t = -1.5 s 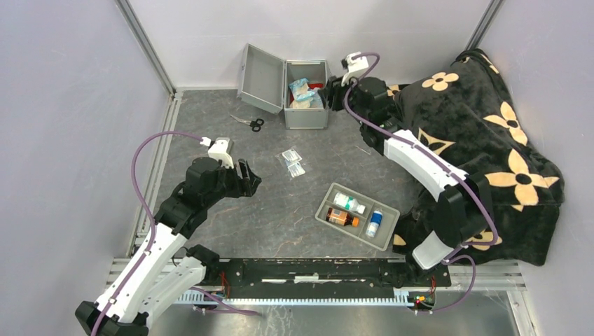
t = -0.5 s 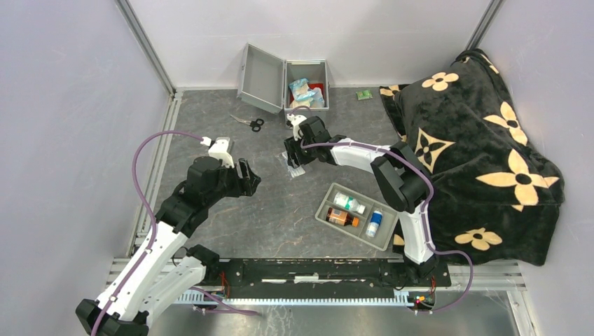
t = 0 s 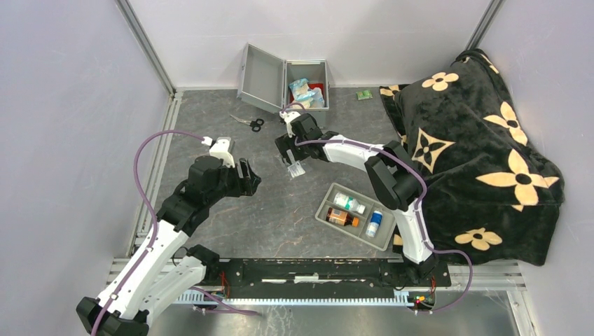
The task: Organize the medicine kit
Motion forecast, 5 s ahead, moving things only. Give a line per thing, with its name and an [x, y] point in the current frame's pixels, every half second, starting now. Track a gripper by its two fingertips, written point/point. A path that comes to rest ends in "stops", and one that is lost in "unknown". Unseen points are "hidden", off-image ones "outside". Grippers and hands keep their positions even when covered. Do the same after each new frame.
clear white-and-blue sachet pack: [293, 162] [293, 161] [293, 160] [293, 140] [301, 86] [302, 88] [304, 97] stops
robot's right gripper: [285, 160]/[303, 149] [287, 159]/[300, 151] [289, 158]/[295, 155] [289, 136]/[293, 134] [306, 75]/[310, 74] [302, 71]/[313, 71] [326, 72]/[349, 72] [348, 78]/[369, 83] [358, 76]/[372, 83] [369, 81]/[370, 82] [369, 84]/[369, 84]

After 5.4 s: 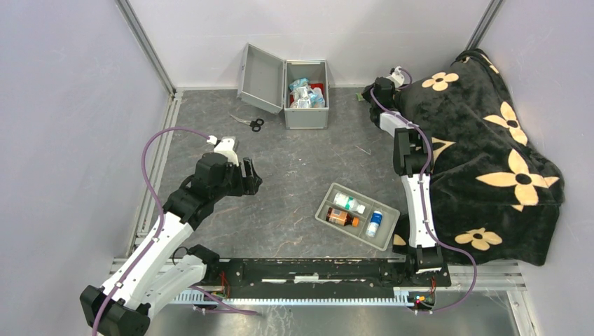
small green packet: [363, 97] [363, 109] hidden [359, 126] [359, 126] hidden hidden hidden hidden [362, 128] [361, 127]
robot's right gripper: [368, 87]/[368, 87] [365, 103]/[365, 103] [351, 123]/[351, 123] [360, 113]/[382, 118] [370, 120]/[393, 126] [351, 119]/[370, 129] [353, 120]/[370, 129] [359, 125]/[370, 129] [357, 133]/[372, 132] [359, 129]/[371, 129] [360, 126]/[368, 127]

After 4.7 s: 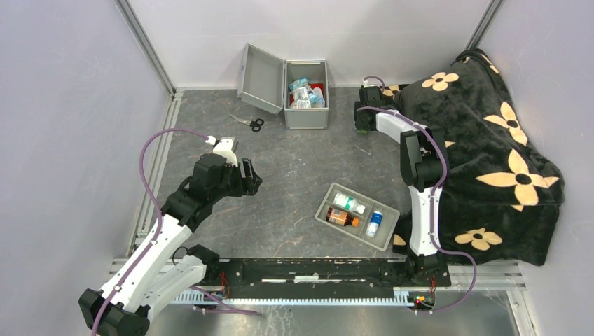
robot's left gripper: [241, 178]/[260, 179] [241, 178]/[260, 179] [241, 178]/[260, 179] [241, 178]/[260, 179] [241, 179]/[260, 179] [236, 171]/[258, 167] [238, 148]/[245, 143] [241, 119]/[241, 119] [250, 107]/[250, 107] [250, 116]/[250, 116] [249, 119]/[249, 119]
robot's right gripper: [360, 127]/[369, 127] [360, 127]/[368, 127] [346, 106]/[353, 106] [309, 87]/[318, 85] [307, 86]/[321, 82] [342, 103]/[360, 99] [353, 163]/[366, 160] [357, 178]/[369, 175] [359, 185]/[371, 182] [359, 190]/[371, 187] [359, 191]/[371, 188]

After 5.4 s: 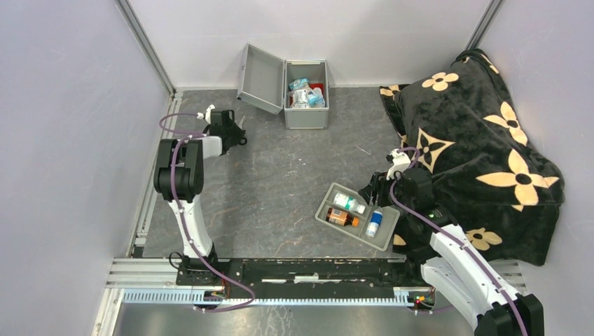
black-handled scissors: [239, 134] [238, 136] [238, 136] [238, 136] [244, 142] [252, 149] [262, 163] [272, 183] [276, 195] [279, 208] [279, 211]
robot's left gripper: [243, 133]/[243, 133] [237, 129]/[239, 127] [235, 127]/[245, 124] [231, 132]/[241, 131] [233, 133]/[241, 132] [240, 142]/[246, 141] [265, 162]/[271, 162] [279, 188]/[284, 188] [279, 206]/[285, 207] [269, 183]/[285, 185] [243, 173]/[263, 174]
robot's right gripper: [359, 191]/[371, 188] [360, 192]/[372, 189] [359, 195]/[372, 192] [359, 198]/[372, 195] [360, 199]/[372, 195] [360, 200]/[373, 197] [359, 200]/[372, 197] [358, 201]/[371, 197] [358, 200]/[373, 196] [347, 160]/[364, 157] [325, 99]/[339, 99]

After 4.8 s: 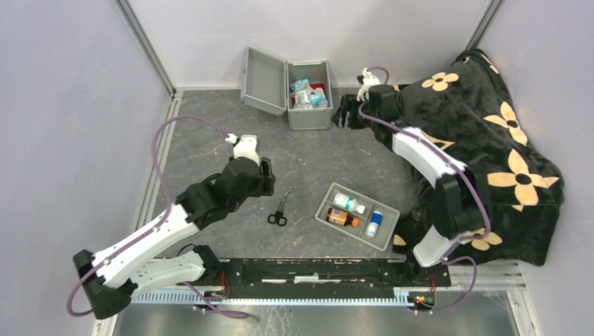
clear white-and-blue sachet pack: [305, 98] [305, 98] [305, 98] [307, 102] [296, 116] [282, 132] [278, 136] stops
grey medicine box with hinged lid: [290, 89] [290, 89] [290, 89] [290, 91] [279, 104] [265, 117] stops
robot's left gripper: [256, 176]/[274, 177] [236, 178]/[256, 179] [233, 179]/[253, 180] [231, 178]/[251, 179] [230, 178]/[251, 179] [244, 189]/[263, 189] [253, 202]/[274, 204] [264, 207]/[285, 211] [272, 203]/[291, 209] [276, 203]/[288, 206] [279, 204]/[285, 206]
robot's right gripper: [333, 118]/[349, 118] [327, 95]/[337, 95] [328, 99]/[334, 100] [326, 110]/[332, 110] [318, 130]/[325, 129] [295, 149]/[304, 148] [296, 136]/[312, 134] [341, 167]/[360, 163] [351, 183]/[369, 179] [349, 187]/[366, 183] [348, 188]/[365, 185]

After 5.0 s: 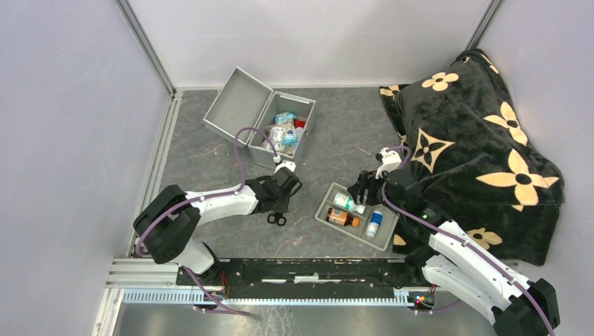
black-handled scissors: [279, 211] [280, 210] [279, 210] [278, 210] [278, 210] [278, 210] [278, 210] [278, 210] [280, 201] [286, 157] [290, 138]
robot's left gripper: [279, 204]/[285, 206] [283, 203]/[285, 204] [279, 203]/[281, 203] [278, 204]/[280, 204] [278, 204]/[280, 204] [278, 204]/[280, 204] [278, 204]/[280, 204] [272, 203]/[280, 203] [252, 174]/[275, 172] [225, 177]/[250, 173] [225, 178]/[251, 174]
robot's right gripper: [348, 188]/[365, 185] [341, 196]/[356, 190] [316, 209]/[328, 202] [294, 215]/[306, 213] [285, 218]/[297, 219] [280, 221]/[287, 223] [279, 221]/[283, 222] [281, 219]/[281, 219] [285, 215]/[286, 215] [289, 171]/[289, 171] [288, 139]/[290, 139]

